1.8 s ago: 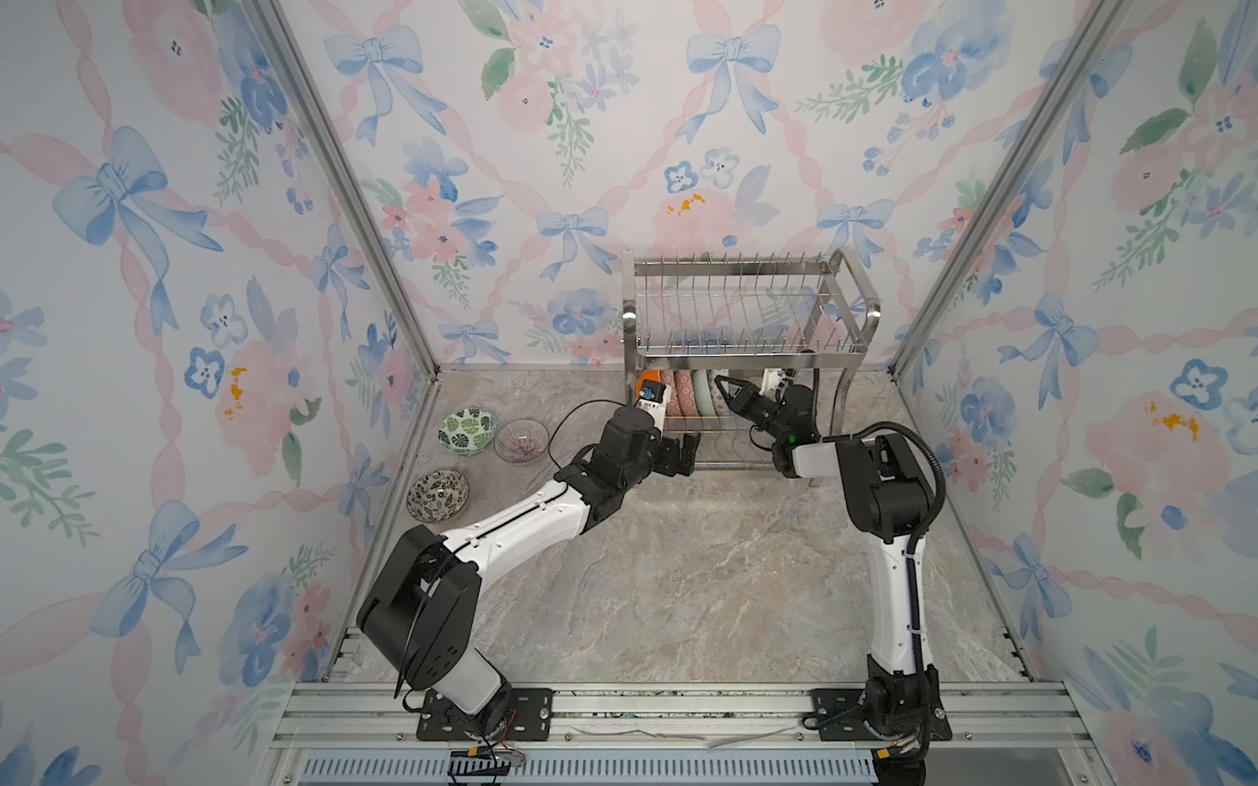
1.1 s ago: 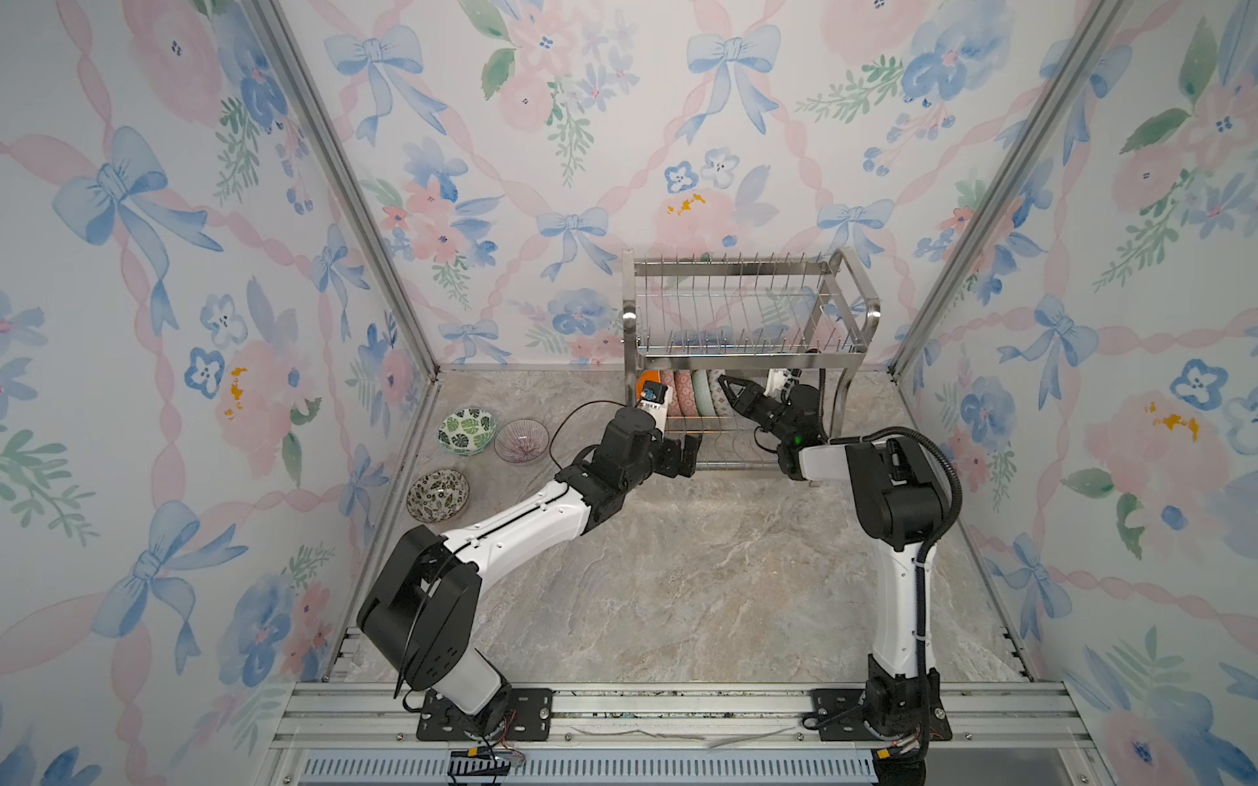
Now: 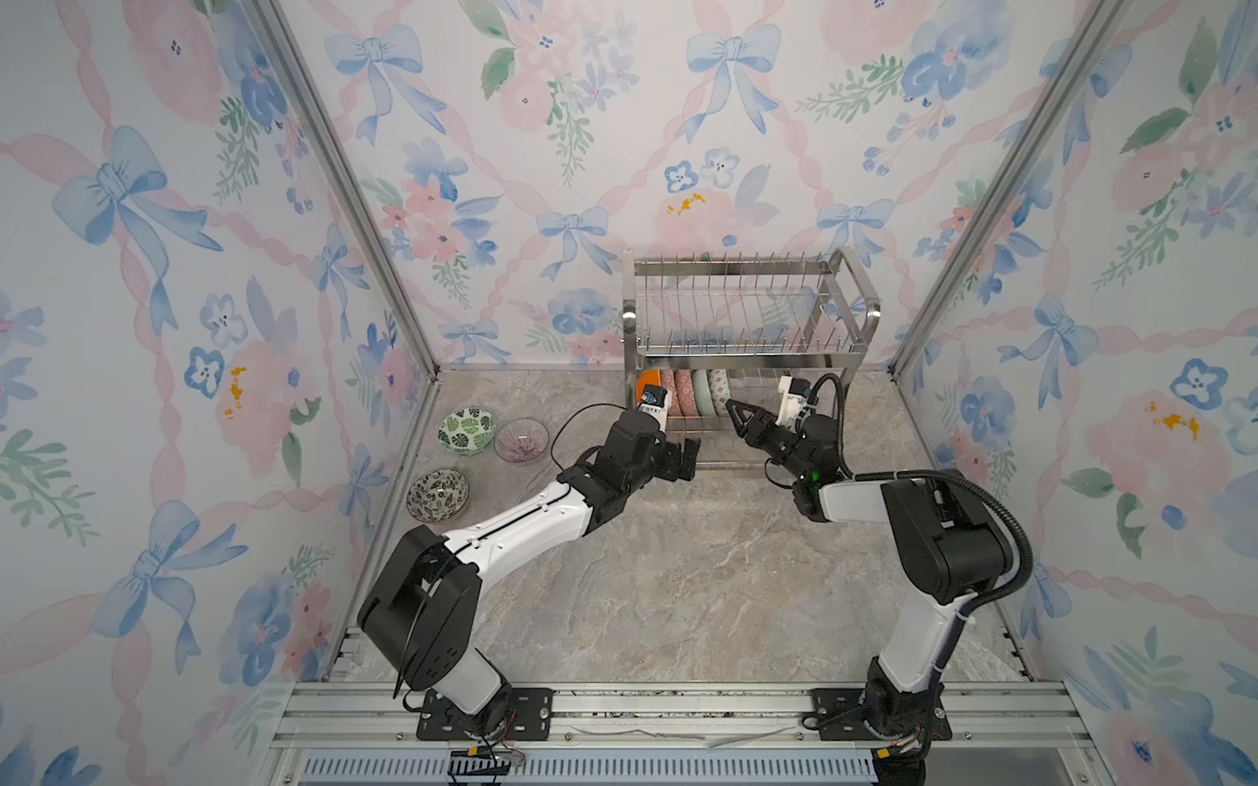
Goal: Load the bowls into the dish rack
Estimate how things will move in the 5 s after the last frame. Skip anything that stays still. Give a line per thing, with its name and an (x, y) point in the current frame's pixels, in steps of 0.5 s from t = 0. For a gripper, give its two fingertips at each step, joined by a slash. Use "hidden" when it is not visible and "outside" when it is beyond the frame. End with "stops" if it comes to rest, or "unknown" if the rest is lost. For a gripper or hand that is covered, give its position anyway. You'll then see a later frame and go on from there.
purple striped bowl: (521, 440) (521, 440) hidden (521, 440) (521, 440) (526, 443) (528, 446) (552, 455) (612, 497) (682, 513) (702, 514)
robot's left gripper: (653, 431)/(700, 443) (607, 448)/(658, 448) (505, 464)/(551, 443) (495, 474)/(528, 447) (498, 471)/(515, 454) (505, 463)/(511, 457) (509, 463)/(509, 462) (525, 468)/(526, 467) (578, 516)/(579, 515) (654, 510)/(655, 510) (679, 510)/(680, 510)
robot's right gripper: (727, 403)/(736, 407) (706, 423)/(728, 421) (674, 472)/(708, 453) (669, 492)/(708, 468) (675, 492)/(715, 467) (683, 491)/(723, 467) (688, 489)/(728, 466) (689, 493)/(729, 470) (709, 492)/(753, 469) (722, 504)/(766, 481) (728, 507)/(772, 485)

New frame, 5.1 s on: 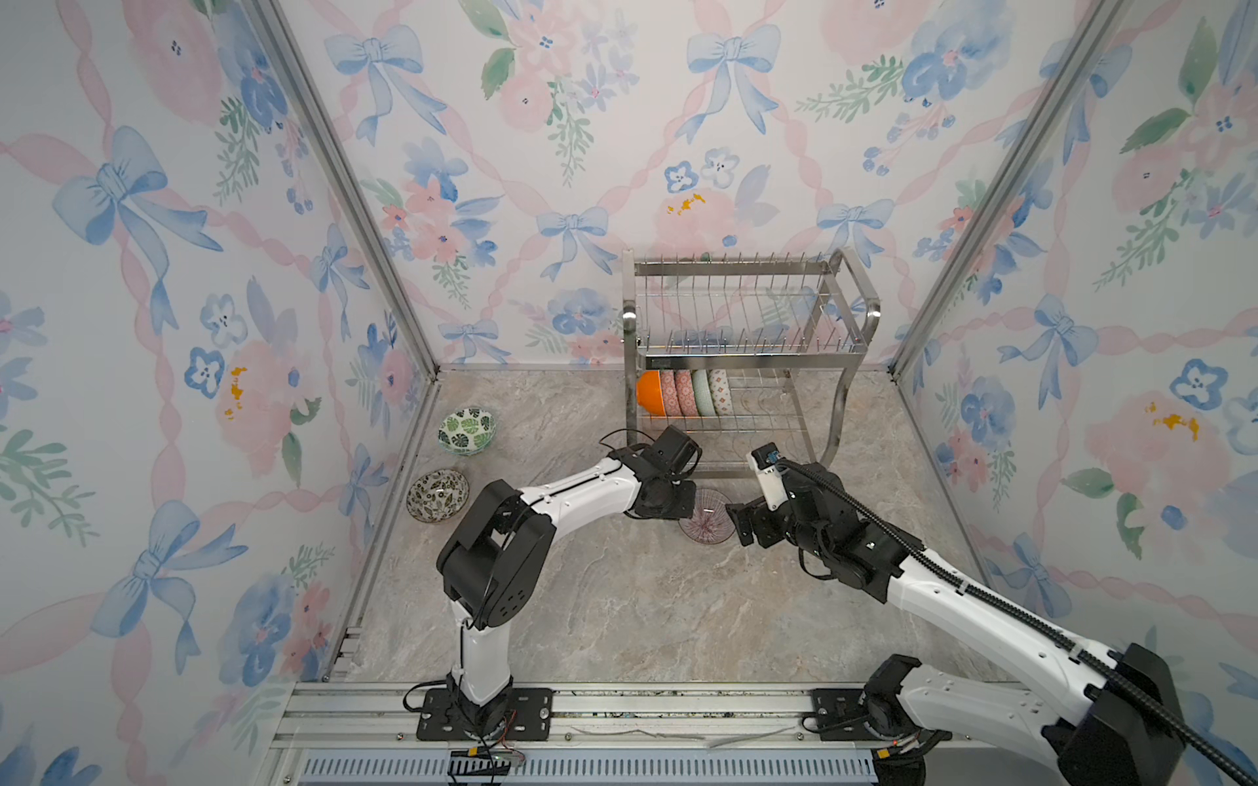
purple striped bowl: (706, 515) (704, 515) (704, 515) hidden hidden hidden hidden (717, 511) (758, 470) (763, 447) (752, 423)
robot's left gripper: (680, 510)/(681, 510) (661, 495)/(707, 498) (601, 479)/(648, 474) (557, 522)/(593, 500) (564, 529)/(595, 506) (566, 528)/(597, 504) (581, 531)/(614, 510) (597, 527)/(631, 509) (625, 515)/(660, 500) (677, 490)/(713, 483) (684, 447)/(725, 448)
robot's right gripper: (728, 508)/(772, 486) (727, 509)/(771, 488) (713, 517)/(756, 497) (657, 531)/(699, 506) (668, 536)/(695, 522) (677, 532)/(685, 528) (674, 527)/(677, 525) (688, 521)/(692, 520) (746, 471)/(749, 471) (753, 443)/(755, 444) (753, 411)/(755, 412)

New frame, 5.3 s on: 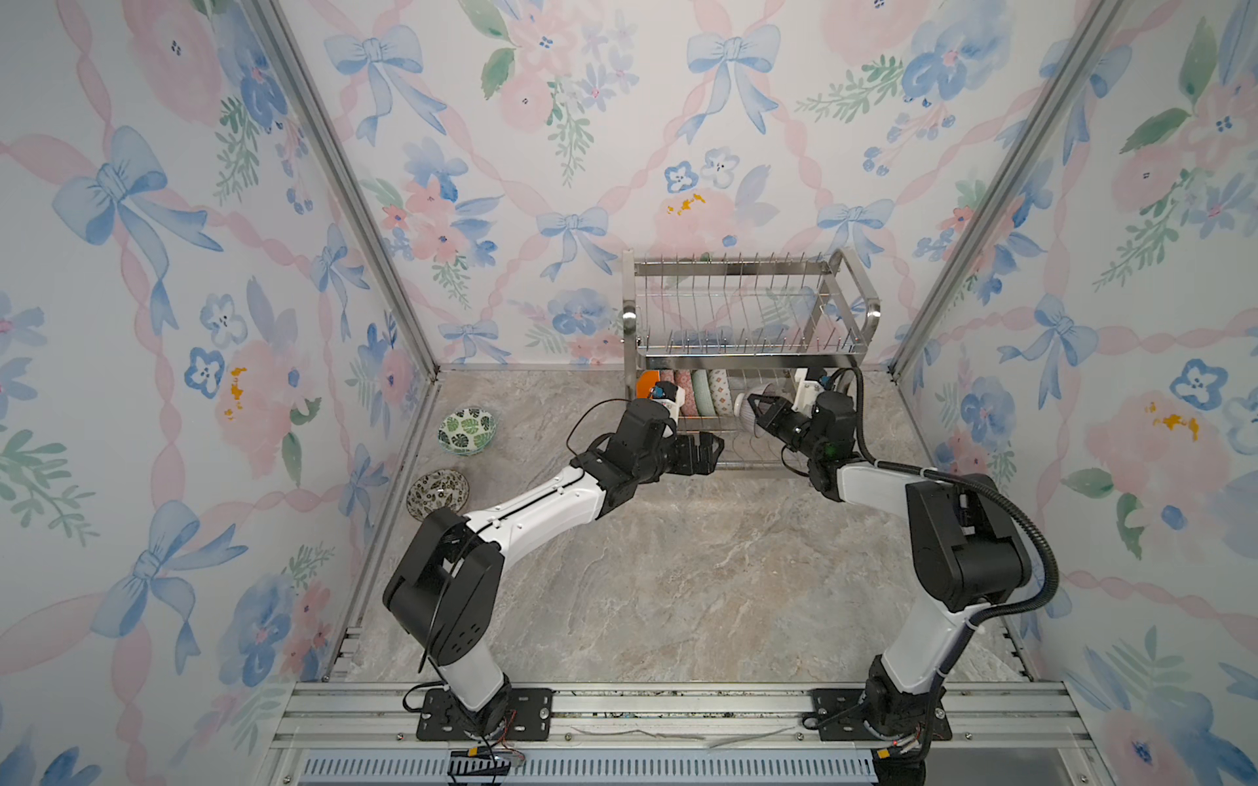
robot's right gripper: (751, 396)/(753, 398) (748, 384)/(749, 386) (742, 374)/(743, 375) (738, 368)/(739, 369) (738, 365)/(738, 366) (734, 372)/(735, 373) (735, 377)/(736, 379) (741, 381)/(744, 383) (740, 387)/(746, 391) (744, 389)/(753, 394) (749, 399)/(759, 405)

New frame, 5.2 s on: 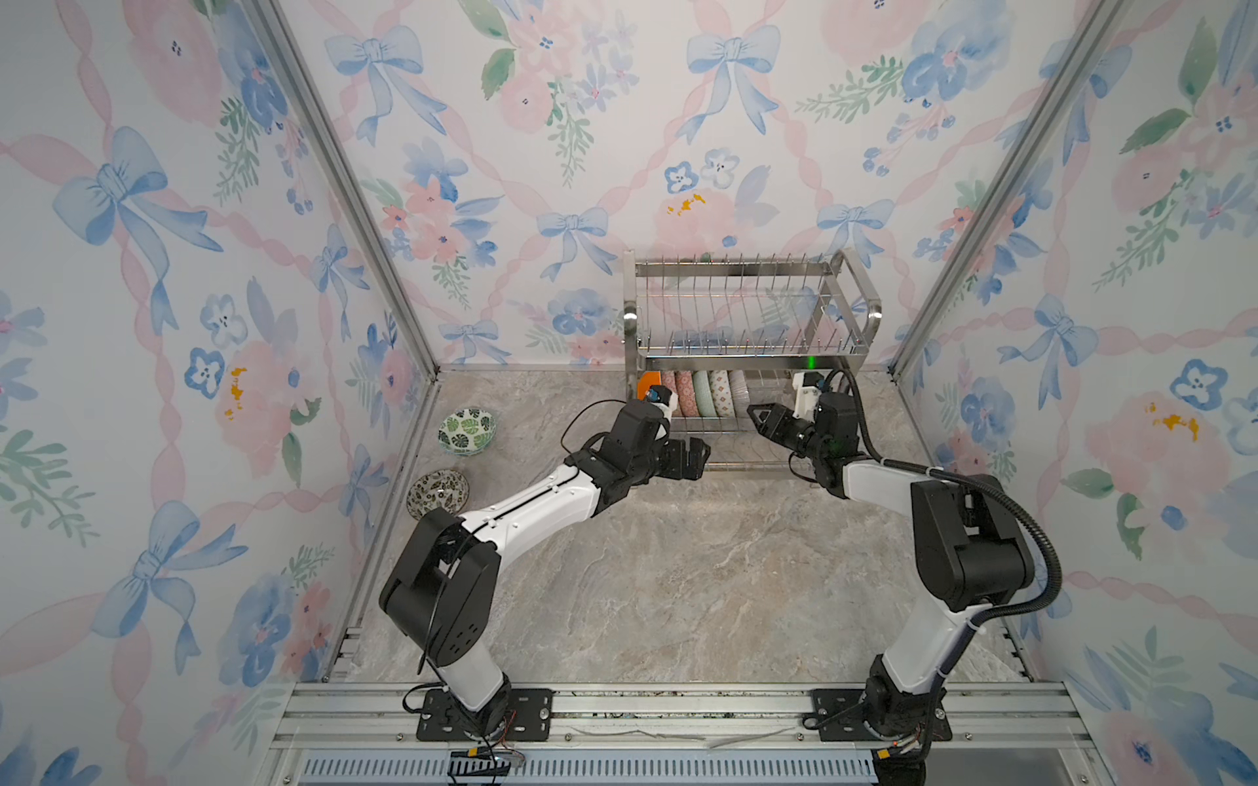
pink bowl with black-and-white patterned interior: (438, 493) (438, 493) (438, 493) (438, 493) (438, 493) (440, 493) (444, 493) (511, 489) (596, 511) (652, 514) (670, 513)
robot's left gripper: (665, 445)/(709, 451) (593, 451)/(642, 451) (473, 474)/(522, 457) (452, 490)/(496, 473) (452, 495)/(477, 483) (467, 493)/(476, 489) (473, 488)/(476, 486) (543, 485)/(544, 485) (623, 515)/(625, 516) (689, 518)/(693, 519) (678, 512)/(707, 522)
robot's right gripper: (747, 408)/(759, 414) (724, 422)/(756, 426) (681, 474)/(720, 459) (659, 500)/(699, 476) (660, 500)/(700, 476) (656, 499)/(696, 474) (648, 500)/(684, 473) (651, 497)/(685, 469) (717, 489)/(758, 471) (751, 493)/(794, 483) (747, 496)/(790, 487)

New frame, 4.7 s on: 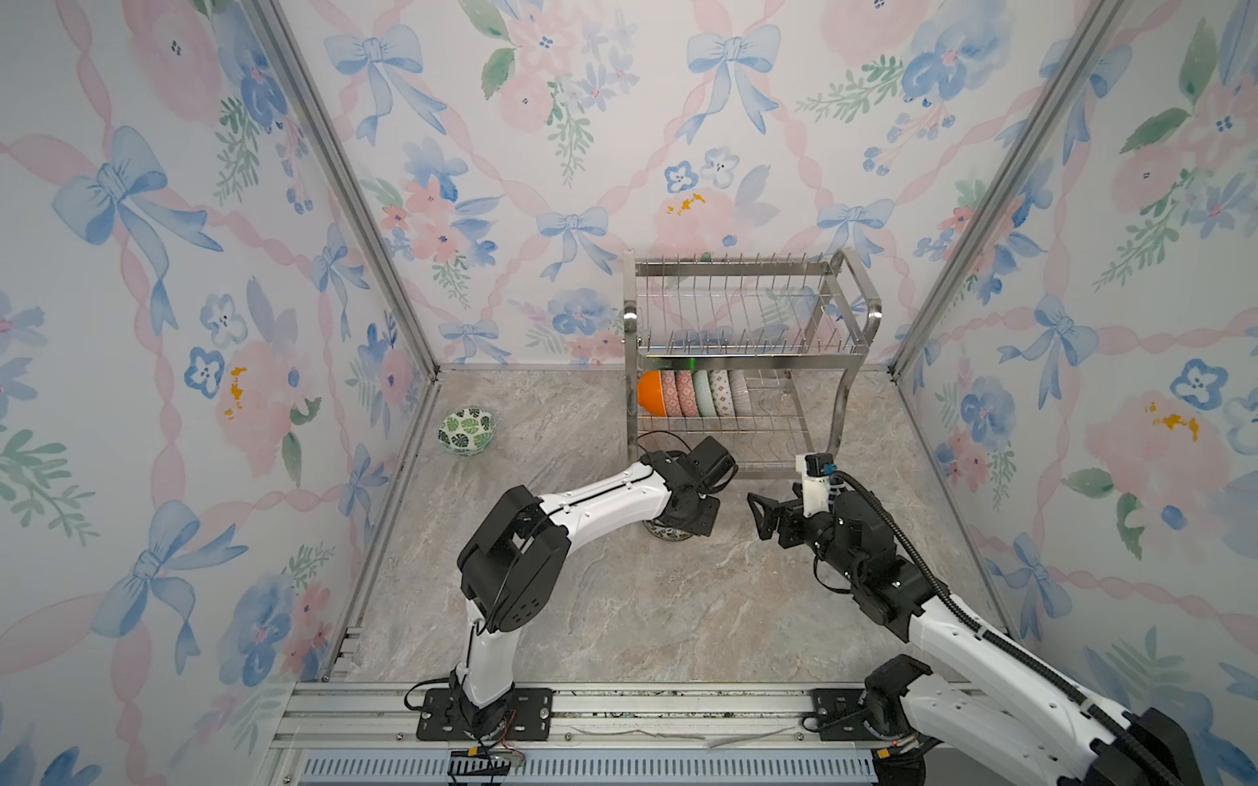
pink bowl with black-and-white patterned interior: (670, 513) (670, 513) (670, 513) hidden hidden hidden hidden hidden (885, 468) (873, 411) (843, 402)
robot's left gripper: (688, 520)/(700, 524) (648, 477)/(697, 486) (566, 494)/(608, 480) (561, 535)/(586, 506) (562, 532)/(586, 503) (569, 533)/(594, 506) (591, 528)/(622, 508) (638, 515)/(674, 503) (699, 494)/(739, 490) (716, 463)/(757, 460) (717, 460)/(759, 459)
robot's right gripper: (749, 496)/(792, 487) (742, 494)/(785, 484) (677, 511)/(719, 491) (623, 521)/(662, 501) (636, 532)/(659, 520) (648, 532)/(653, 528) (703, 522)/(707, 521) (818, 483)/(822, 484) (873, 455)/(877, 456) (859, 393)/(862, 395) (834, 379)/(835, 380)

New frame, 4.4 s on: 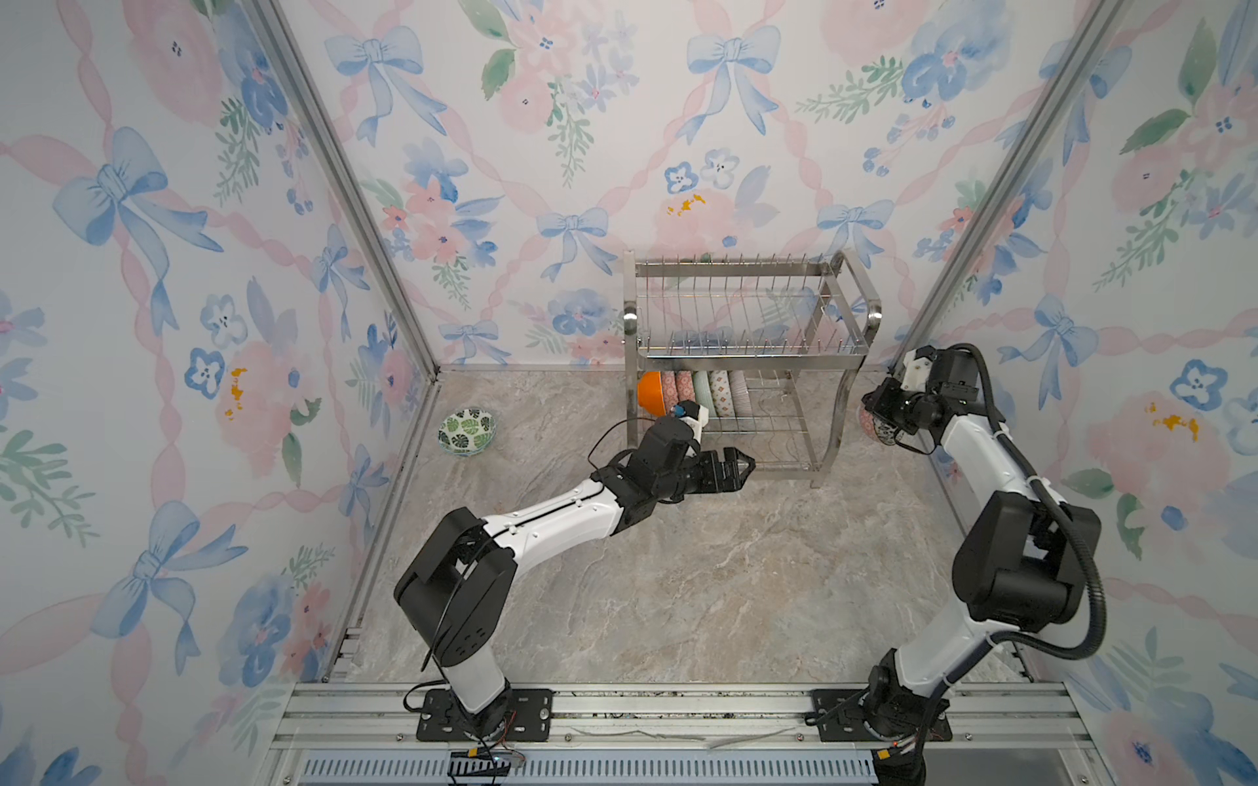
pink bowl with black-and-white patterned interior: (879, 413) (849, 404) (820, 394) (792, 387) (772, 389) (765, 389) stops
robot's left gripper: (713, 467)/(754, 464) (718, 459)/(761, 458) (719, 453)/(762, 453) (712, 439)/(758, 440) stops
robot's right gripper: (865, 398)/(868, 400) (840, 381)/(841, 383) (815, 371)/(816, 372) (794, 367)/(794, 368) (766, 371)/(766, 372) (764, 369)/(763, 371) (763, 371)/(763, 373) (763, 374)/(763, 375) (764, 374)/(764, 376) (760, 369)/(759, 371) (753, 375)/(753, 377)

